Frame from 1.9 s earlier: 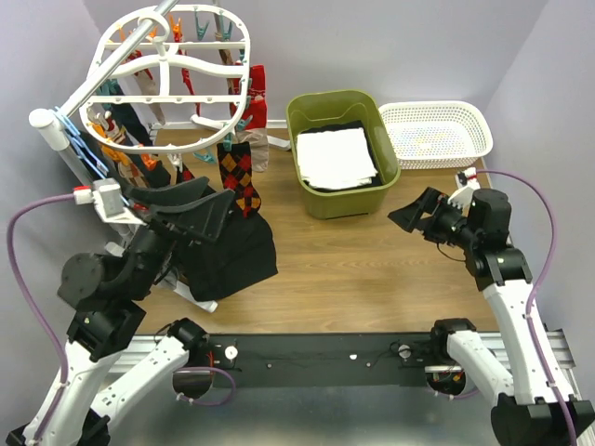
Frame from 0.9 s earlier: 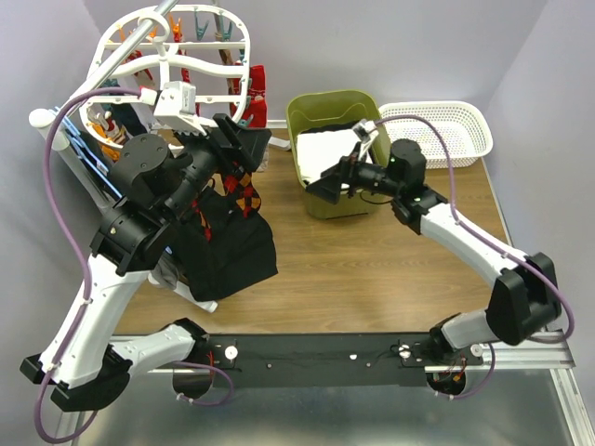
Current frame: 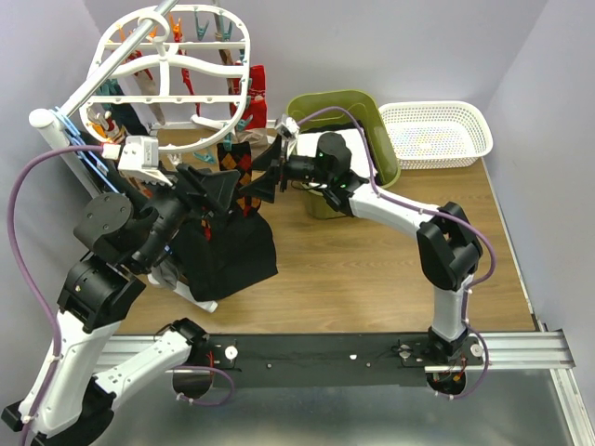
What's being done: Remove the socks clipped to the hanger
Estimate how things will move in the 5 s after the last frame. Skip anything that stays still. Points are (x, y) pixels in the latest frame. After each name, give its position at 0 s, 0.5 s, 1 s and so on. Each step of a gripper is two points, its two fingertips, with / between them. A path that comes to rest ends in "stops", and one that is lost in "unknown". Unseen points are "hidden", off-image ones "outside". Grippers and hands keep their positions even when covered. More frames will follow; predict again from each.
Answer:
black-red argyle sock: (239, 178) (239, 178) (242, 178) (250, 177) (265, 183) (274, 199) (272, 195) (273, 197) (288, 195) (303, 192) (370, 148)
red Santa sock: (255, 95) (255, 95) (255, 95) (257, 94) (259, 95) (258, 93) (261, 95) (261, 97) (262, 97) (263, 98) (270, 98)
white round clip hanger: (166, 79) (166, 79) (167, 79) (170, 81) (169, 80) (170, 79) (171, 80) (171, 80) (172, 80) (173, 81) (179, 79)
robot's left gripper: (213, 169)/(239, 170) (221, 163)/(247, 162) (234, 165)/(254, 160) (228, 163)/(248, 155) (238, 149)/(259, 140) (232, 151)/(252, 138) (232, 150)/(254, 135) (227, 148)/(246, 133) (230, 139)/(232, 138) (230, 136)/(233, 134) (236, 128)/(239, 127)
robot's right gripper: (241, 189)/(247, 167) (237, 184)/(245, 163) (234, 176)/(243, 157) (242, 172)/(242, 172) (257, 172)/(257, 172) (269, 178)/(269, 178) (266, 186)/(266, 186) (265, 188)/(265, 188) (264, 190)/(264, 190) (284, 187)/(284, 187) (377, 113)/(377, 113)

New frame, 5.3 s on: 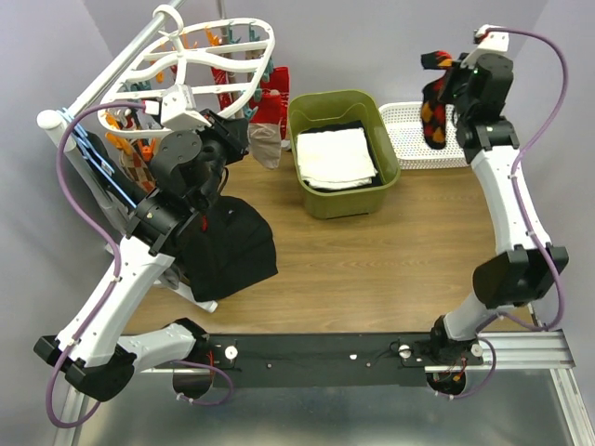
black-red argyle sock: (436, 100) (464, 125) (424, 138) stops
black-red argyle sock: (199, 188) (205, 188) (204, 184) (206, 182) (209, 179) (214, 181) (213, 181) (217, 188) (222, 193) (225, 188) (232, 186)
red and beige sock: (266, 130) (266, 134) (271, 132) (277, 129) (283, 125) (283, 124) (280, 127) (259, 134) (251, 137) (268, 134) (242, 136)
red Santa sock: (277, 98) (274, 100) (278, 101) (284, 98) (290, 96) (292, 96) (289, 100) (269, 107) (260, 109) (274, 104) (257, 111)
white round clip hanger: (186, 78) (186, 79) (188, 78) (195, 75) (203, 72) (204, 72) (202, 75) (183, 76) (169, 77) (177, 78) (167, 78)
robot's left gripper: (242, 121)/(245, 120) (249, 121)/(252, 120) (252, 118)/(254, 117) (261, 108)/(264, 107) (266, 102)/(268, 100) (265, 103)/(268, 102) (263, 108)/(265, 106) (252, 137)/(268, 133) (222, 150)/(240, 148) (176, 157)/(189, 149) (174, 161)/(186, 153)
robot's right gripper: (448, 76)/(448, 76) (471, 94)/(471, 94) (399, 118)/(419, 119) (390, 123)/(414, 124) (283, 214)/(298, 194) (227, 232)/(241, 207) (203, 205)/(213, 190) (215, 209)/(215, 209) (227, 212)/(227, 212) (245, 199)/(245, 199) (254, 203)/(254, 203)

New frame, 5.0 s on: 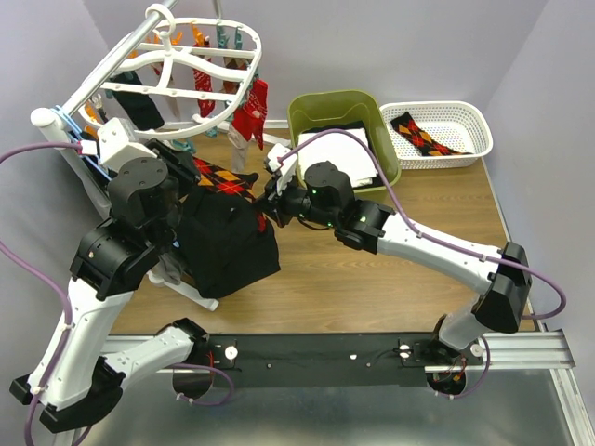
black-red argyle sock: (232, 186) (238, 181) (240, 178) (264, 195) (334, 158) (424, 98) (451, 110) (441, 133) stops
red and beige sock: (242, 136) (258, 133) (257, 131) (255, 131) (258, 130) (261, 129) (261, 128) (261, 130) stops
red Santa sock: (257, 111) (267, 107) stops
robot's left gripper: (175, 160)/(187, 152) (160, 162)/(172, 153) (161, 153)/(178, 139) (168, 143)/(170, 141) (169, 142)/(172, 140) (184, 141)/(187, 139) (187, 141)/(191, 140) (193, 146)/(197, 145) (192, 150)/(196, 149) (184, 151)/(188, 149) (183, 149)/(186, 147)
robot's right gripper: (253, 203)/(253, 203) (262, 192)/(262, 192) (264, 192)/(264, 192) (267, 190)/(267, 190) (307, 168)/(307, 168) (434, 71)/(434, 71) (478, 105)/(478, 105) (443, 111)/(457, 122) (378, 103)/(399, 108) (301, 149)/(319, 140) (266, 162)/(280, 145)

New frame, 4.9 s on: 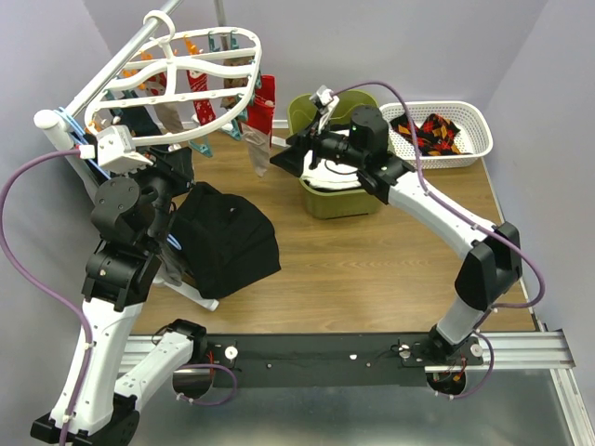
red and beige sock: (258, 136) (261, 131) (260, 129) (270, 132) (281, 140) (284, 148) (284, 153) (287, 157) (289, 162) (287, 164) (289, 168)
red Santa sock: (265, 106) (265, 103) (263, 102) (267, 104) (259, 104) (262, 112) (264, 117) (266, 122) (265, 122) (267, 128) (264, 129)
robot's left gripper: (183, 149)/(186, 148) (184, 149)/(187, 148) (189, 150)/(193, 148) (187, 154)/(200, 150) (201, 150)/(208, 151) (276, 139)/(287, 138) (248, 127)/(262, 118) (246, 135)/(260, 121) (245, 129)/(260, 111) (237, 125)/(249, 108) (239, 115)/(243, 110)
robot's right gripper: (271, 159)/(285, 142) (262, 161)/(277, 147) (261, 149)/(267, 144) (270, 144)/(270, 144) (282, 146)/(282, 146) (284, 160)/(284, 160) (287, 164)/(287, 164) (289, 163)/(289, 163) (289, 169)/(289, 169) (290, 172)/(290, 172) (295, 175)/(295, 175)

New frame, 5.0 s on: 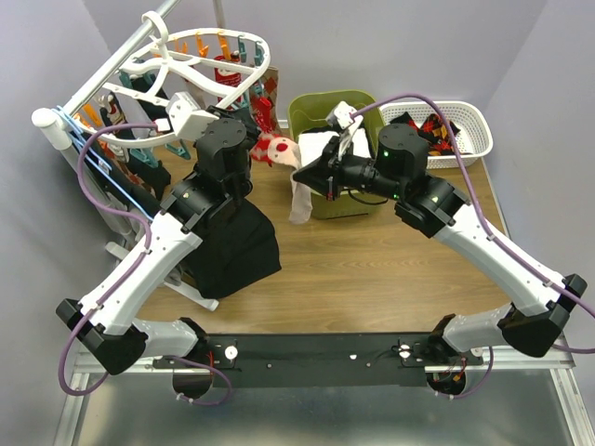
red and beige sock: (287, 168) (313, 170) (409, 121) (419, 137) (412, 140) stops
red Santa sock: (264, 129) (262, 130) (258, 148) (260, 147) (259, 154) (255, 146) (255, 152) (257, 153) (254, 148) (262, 156) (268, 159)
white round clip hanger: (174, 87) (171, 89) (171, 93) (170, 95) (169, 96) (171, 99) (171, 99) (170, 98) (170, 98) (170, 98) (164, 96)
robot's left gripper: (239, 115)/(243, 110) (229, 123)/(233, 119) (211, 130)/(215, 126) (218, 133)/(223, 130) (220, 139)/(224, 136) (212, 141)/(216, 138) (212, 141)/(216, 138) (213, 142)/(217, 139) (213, 142)/(217, 139) (213, 143)/(217, 140) (223, 149)/(235, 147)
robot's right gripper: (295, 175)/(295, 175) (320, 157)/(320, 157) (422, 101)/(422, 101) (424, 125)/(424, 125) (375, 131)/(399, 135) (273, 180)/(294, 159) (255, 178)/(264, 170) (263, 167)/(263, 166) (248, 176)/(269, 158) (258, 164)/(258, 164) (266, 168)/(266, 168)

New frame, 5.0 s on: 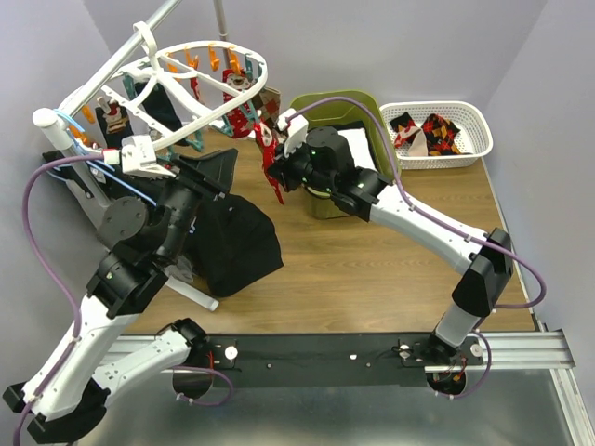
red Santa sock: (269, 159) (278, 165) (286, 167) (290, 163) (299, 168) (309, 167) (360, 157) (431, 122) (435, 138) stops
white round clip hanger: (164, 96) (166, 97) (170, 98) (172, 98) (174, 98) (174, 98) (175, 97) (181, 98) (184, 97) (182, 97) (173, 93)
robot's left gripper: (223, 150)/(235, 148) (256, 125)/(275, 122) (246, 135)/(268, 124) (257, 122)/(274, 111) (260, 114)/(260, 114) (253, 113)/(253, 113) (251, 111)/(251, 111) (260, 112)/(260, 112) (270, 114)/(270, 114) (258, 123)/(258, 123) (248, 114)/(248, 114)
robot's right gripper: (267, 169)/(267, 169) (278, 175)/(278, 175) (284, 176)/(284, 176) (289, 172)/(289, 172) (304, 179)/(304, 179) (323, 169)/(323, 169) (343, 152)/(343, 152) (450, 109)/(450, 109) (415, 131)/(441, 137) (330, 146)/(353, 134) (280, 160)/(297, 142)

